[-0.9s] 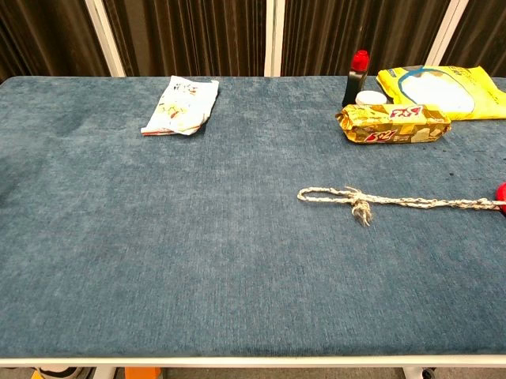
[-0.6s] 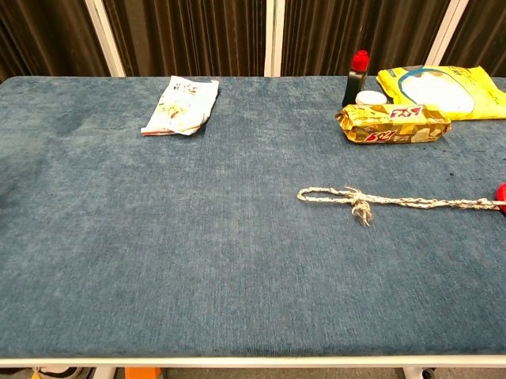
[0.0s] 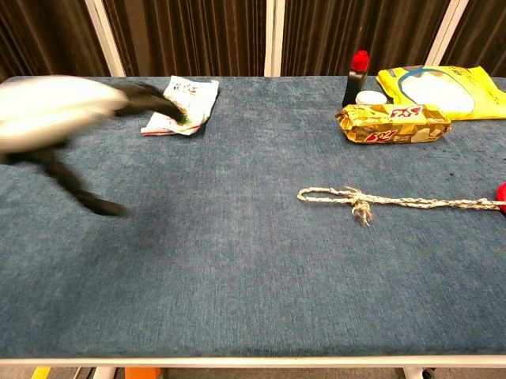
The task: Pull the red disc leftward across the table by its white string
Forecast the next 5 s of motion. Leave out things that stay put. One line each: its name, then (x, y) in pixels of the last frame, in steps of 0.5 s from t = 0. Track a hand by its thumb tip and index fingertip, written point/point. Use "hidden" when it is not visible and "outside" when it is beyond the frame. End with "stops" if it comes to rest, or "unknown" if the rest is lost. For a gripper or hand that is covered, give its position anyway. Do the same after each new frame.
red disc: (503, 199) (503, 199) (503, 199) (497, 201) (466, 207) (377, 202) (158, 182) (78, 174) (71, 173) (67, 173) (67, 173)
white knotted string: (395, 202) (395, 202) (396, 202) (388, 205) (342, 208) (255, 175) (67, 139) (35, 150) (42, 149) (46, 148) (47, 147)
white robot hand with black fingers: (126, 212)/(184, 120) (244, 250)/(310, 184) (268, 250)/(327, 192) (276, 243)/(329, 196) (250, 221)/(293, 181) (208, 178)/(219, 152) outside outside outside outside outside

